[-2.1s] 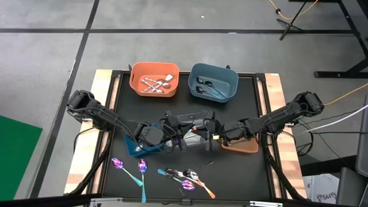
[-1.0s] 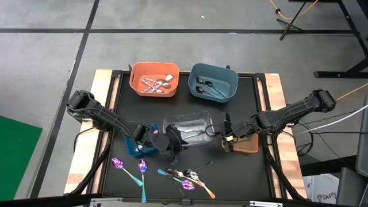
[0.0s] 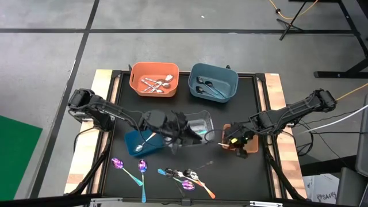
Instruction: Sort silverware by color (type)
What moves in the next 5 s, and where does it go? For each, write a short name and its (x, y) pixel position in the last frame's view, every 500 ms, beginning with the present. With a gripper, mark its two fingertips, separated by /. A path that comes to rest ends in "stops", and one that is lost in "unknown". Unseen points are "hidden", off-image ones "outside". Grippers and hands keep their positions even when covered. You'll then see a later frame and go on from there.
silver spoon with orange handle: (221, 144) (214, 143) (207, 140) (202, 139) (200, 140) (200, 140) (200, 141) stops
right gripper: (231, 145)/(230, 148) (223, 149)/(223, 153) (214, 150)/(216, 153) (207, 150)/(210, 153) (205, 151)/(208, 153) (205, 151)/(208, 153) (205, 153)/(208, 155) (205, 153)/(208, 155) (206, 151)/(209, 154) stops

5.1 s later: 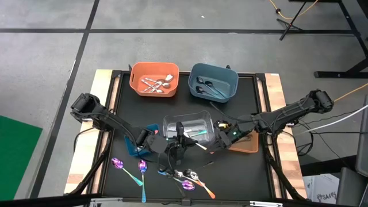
silver spoon with orange handle: (198, 144) (195, 144) (195, 140) (171, 135) (154, 138) (146, 140) stops
left gripper: (198, 141)/(195, 145) (197, 141)/(194, 145) (194, 137)/(192, 140) (169, 134)/(168, 137) (151, 137)/(151, 140) (145, 139)/(146, 142) (144, 137)/(146, 146) (146, 138)/(148, 149) (150, 140)/(151, 150) (167, 152)/(166, 159) (164, 154)/(161, 163)
right gripper: (207, 148)/(209, 152) (209, 146)/(212, 155) (214, 154)/(212, 161) (213, 157)/(213, 161) (213, 158)/(213, 161) (212, 158)/(213, 161) (212, 157)/(212, 161) (211, 157)/(212, 160) stops

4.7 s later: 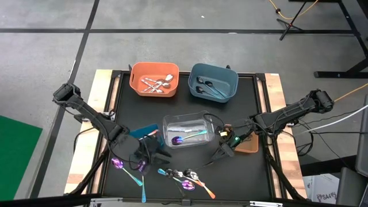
iridescent purple and teal spoon: (143, 179) (143, 179) (143, 179) (144, 180) (144, 180) (147, 180) (151, 181) (160, 181) (174, 173) (187, 150) (192, 132)
left gripper: (171, 156)/(169, 162) (159, 153)/(155, 164) (149, 164)/(140, 170) (149, 168)/(140, 172) (148, 172)/(140, 175) (149, 173)/(144, 175) (151, 174)/(147, 175) (159, 174)/(156, 176) (173, 168)/(170, 170) (185, 147)/(183, 151) (191, 130)/(190, 133)
right gripper: (211, 157)/(212, 160) (209, 154)/(210, 156) (208, 151)/(209, 154) (208, 151)/(210, 154) (209, 151)/(210, 154) (209, 151)/(210, 154) (209, 151)/(210, 154) (209, 151)/(210, 154) (209, 152)/(210, 155) (213, 151)/(215, 154) (217, 149)/(219, 151)

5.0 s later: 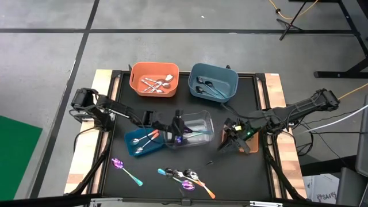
right gripper: (217, 149)/(219, 151) (217, 149)/(219, 151) (216, 149)/(218, 151) (215, 146)/(217, 149) (214, 151)/(217, 155) (214, 161)/(217, 165) (211, 171)/(213, 178) (209, 175)/(210, 184) (204, 176)/(205, 185) (200, 177)/(201, 187) (198, 177)/(199, 186)

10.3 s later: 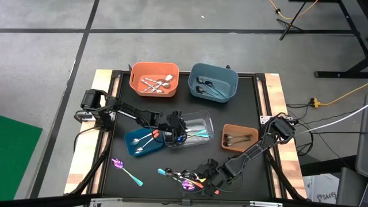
silver spoon with orange handle: (204, 184) (205, 183) (208, 181) (211, 179) (212, 177) (211, 176) (211, 174) (202, 162) (192, 146) (179, 133) (176, 133)
left gripper: (186, 132)/(185, 136) (186, 132)/(185, 136) (186, 132)/(185, 137) (186, 131)/(185, 137) (186, 132)/(184, 138) (185, 133)/(183, 139) (184, 134)/(182, 141) (170, 134)/(167, 139) (153, 132)/(149, 137) (153, 123)/(151, 128) (159, 121)/(158, 126)
right gripper: (200, 179)/(198, 182) (200, 177)/(198, 181) (203, 175)/(202, 178) (206, 173)/(205, 176) (207, 172)/(206, 175) (207, 171)/(205, 174) (206, 170)/(205, 174) (198, 159)/(198, 163) (188, 146)/(190, 149) (175, 135)/(178, 137) (173, 136)/(177, 138)

